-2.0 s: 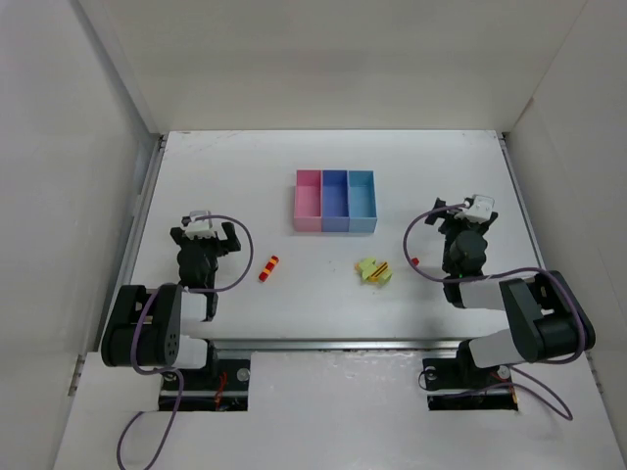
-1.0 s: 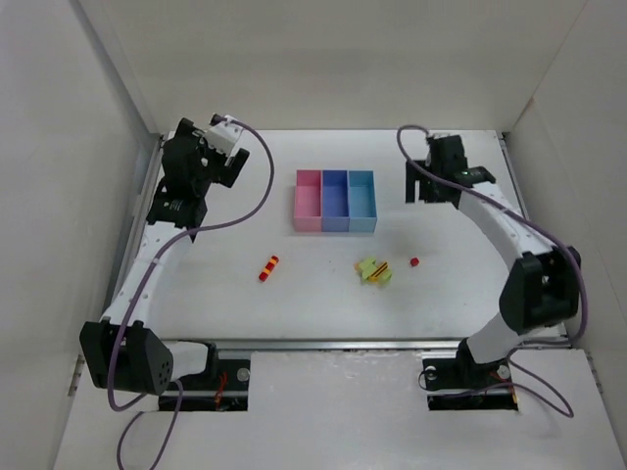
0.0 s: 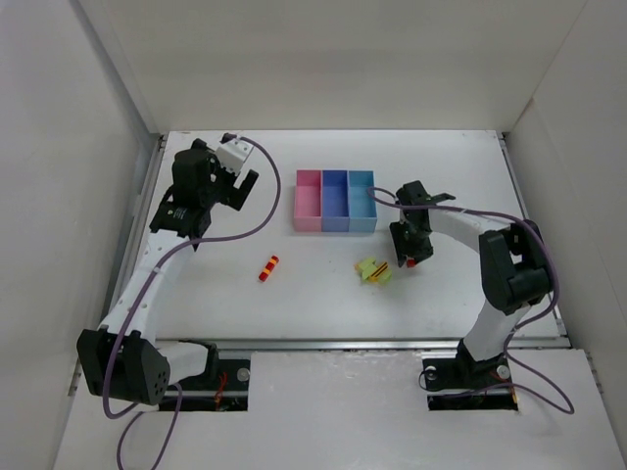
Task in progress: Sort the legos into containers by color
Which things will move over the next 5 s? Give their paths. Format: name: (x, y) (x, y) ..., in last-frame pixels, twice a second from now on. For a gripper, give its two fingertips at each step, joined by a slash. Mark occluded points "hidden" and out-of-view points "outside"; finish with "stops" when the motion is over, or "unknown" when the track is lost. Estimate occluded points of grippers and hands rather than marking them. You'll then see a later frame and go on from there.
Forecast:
small red lego: (410, 262) (409, 262) hidden (367, 199) (362, 208) (362, 213) stops
red and orange lego pair: (272, 262) (272, 262) (272, 262) (272, 262) (272, 262) hidden hidden hidden hidden (309, 205) (309, 203)
robot's left gripper: (207, 164)/(243, 185) (207, 165)/(243, 186) (226, 185)/(254, 212) (259, 219)/(280, 245) (265, 243)/(285, 266) (262, 265)/(278, 282) (264, 263)/(273, 272) (268, 264)/(272, 268) (283, 217)/(287, 222) (304, 210)/(307, 215) (302, 208)/(305, 212)
robot's right gripper: (402, 264)/(416, 262) (409, 262)/(412, 261) (383, 170)/(387, 170) (364, 196)/(369, 195) (350, 187)/(374, 181) (350, 173)/(375, 166) (353, 178)/(378, 172) (355, 182)/(381, 175) (335, 185)/(356, 179) (304, 191)/(317, 189) (304, 195)/(314, 195)

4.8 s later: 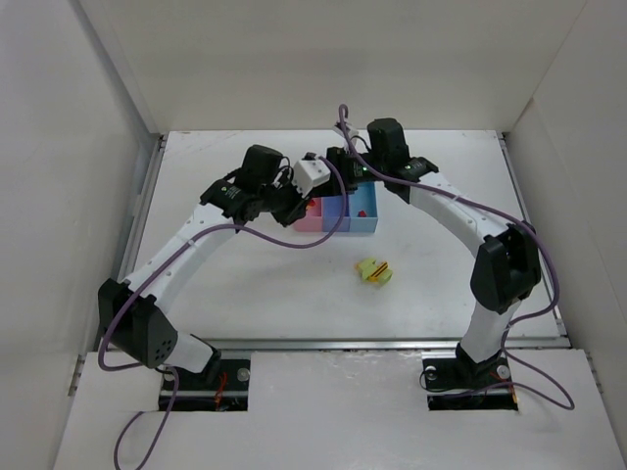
red and orange lego pair: (310, 204) (309, 202) hidden hidden (312, 200) (329, 271) (328, 291) stops
robot's left gripper: (302, 209)/(306, 214) (301, 206)/(305, 211) (301, 205)/(305, 210) (302, 206)/(306, 211) (302, 208)/(306, 213) (302, 208)/(305, 213) (271, 259)/(274, 263) (267, 265)/(271, 268) (262, 260)/(273, 271) (263, 265)/(271, 277) (270, 264)/(272, 268)
robot's right gripper: (305, 194)/(314, 194) (307, 197)/(312, 197) (305, 201)/(312, 201) (304, 201)/(310, 200) (304, 195)/(308, 195) (303, 197)/(310, 197) (330, 194)/(343, 193) (350, 209)/(368, 207) stops

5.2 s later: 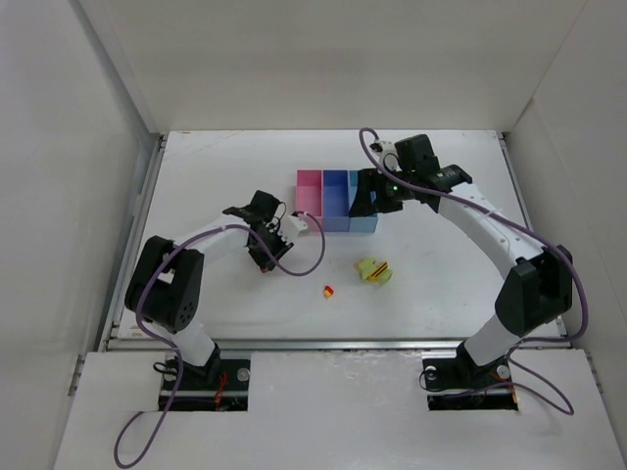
small red lego: hidden (298, 205) (308, 199) hidden hidden hidden (338, 193) (353, 184) hidden hidden hidden
robot's left gripper: (271, 264)/(273, 268) (303, 188)/(306, 193) (309, 200)/(312, 205) (308, 199)/(311, 204) (306, 199)/(309, 204) (304, 209)/(307, 214) (295, 230)/(298, 235) (290, 231)/(293, 235) (285, 222)/(288, 226) stops
robot's right gripper: (349, 214)/(368, 210) (320, 190)/(334, 188) (313, 182)/(324, 182) (309, 192)/(317, 193) (308, 196)/(309, 196) (315, 200)/(317, 200) (338, 193)/(341, 193) (357, 187)/(361, 187) (358, 191)/(361, 190) (359, 191)/(362, 190) (363, 188)/(366, 187)

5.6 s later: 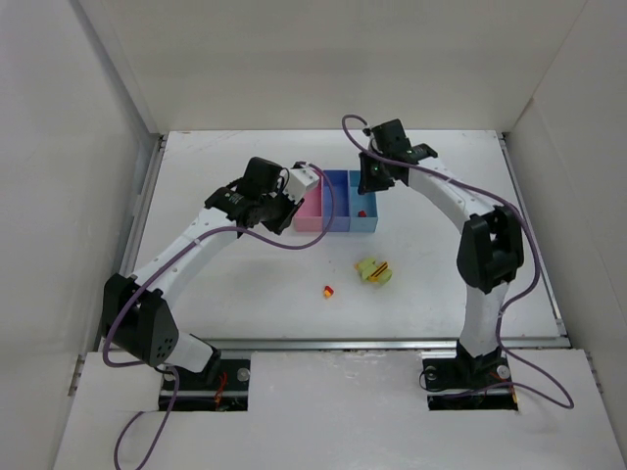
robot's left gripper: (286, 220)/(290, 224) (287, 219)/(291, 223) (278, 247)/(281, 251) (276, 266)/(282, 276) (266, 255)/(284, 281) (261, 254)/(271, 273) (268, 259)/(274, 270) (273, 260)/(276, 264) (289, 206)/(292, 210) (298, 206)/(301, 210) (298, 202)/(301, 206)
robot's right gripper: (361, 191)/(364, 190) (348, 192)/(373, 190) (344, 179)/(367, 175) (344, 182)/(368, 178) (346, 185)/(369, 181) (346, 185)/(369, 182) (346, 186)/(370, 182) (347, 188)/(370, 184) (331, 188)/(346, 186) (310, 189)/(319, 189) (300, 195)/(308, 195)

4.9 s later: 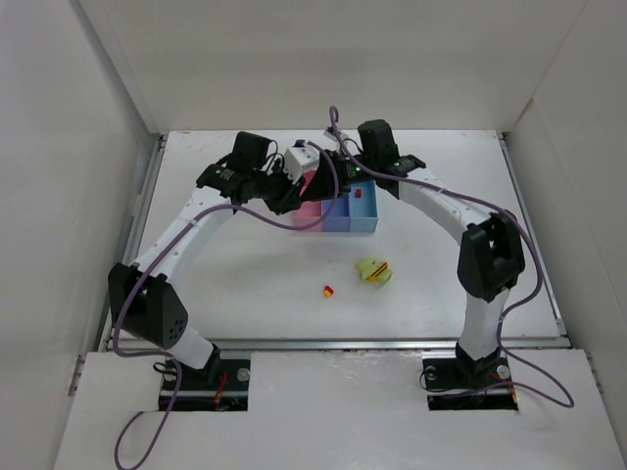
small orange lego: hidden (303, 200) (302, 200) (307, 196) (334, 182) hidden (330, 213) (330, 213) hidden hidden hidden
robot's left gripper: (298, 202)/(301, 206) (298, 202)/(301, 206) (298, 202)/(301, 207) (292, 212)/(295, 216) (289, 224)/(292, 227) (289, 222)/(292, 226) (285, 267)/(288, 271) (289, 263)/(300, 284) (236, 212)/(261, 231) (162, 225)/(204, 219) (157, 225)/(199, 217)
robot's right gripper: (300, 198)/(310, 198) (299, 193)/(305, 193) (299, 196)/(300, 196) (309, 193)/(311, 194) (331, 181)/(336, 182) (327, 189)/(344, 190) (339, 185)/(358, 183) (345, 199)/(365, 195) (313, 228)/(334, 216) (286, 282)/(302, 262) (290, 277)/(297, 265)

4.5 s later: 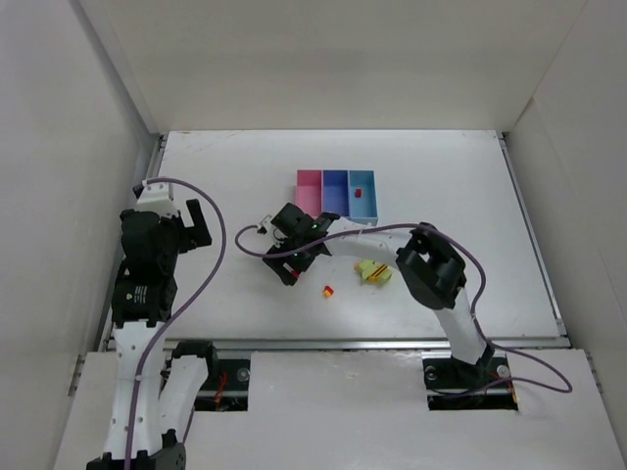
small red lego: (295, 274) hidden hidden (362, 198) (361, 200) (358, 202) stops
robot's left gripper: (161, 225)/(203, 219) (157, 225)/(199, 218) (161, 226)/(202, 219) (180, 222)/(217, 223) (211, 232)/(235, 244) (301, 240)/(312, 272) (320, 293)/(330, 313) (320, 291)/(332, 307) (324, 291)/(329, 298) (328, 292)/(332, 297) (324, 285)/(327, 289)
robot's right gripper: (286, 282)/(301, 262) (290, 277)/(297, 266) (293, 268)/(295, 264) (365, 174)/(369, 174) (349, 195)/(370, 192) (353, 178)/(377, 174) (369, 197)/(394, 194) (375, 192)/(401, 190) stops

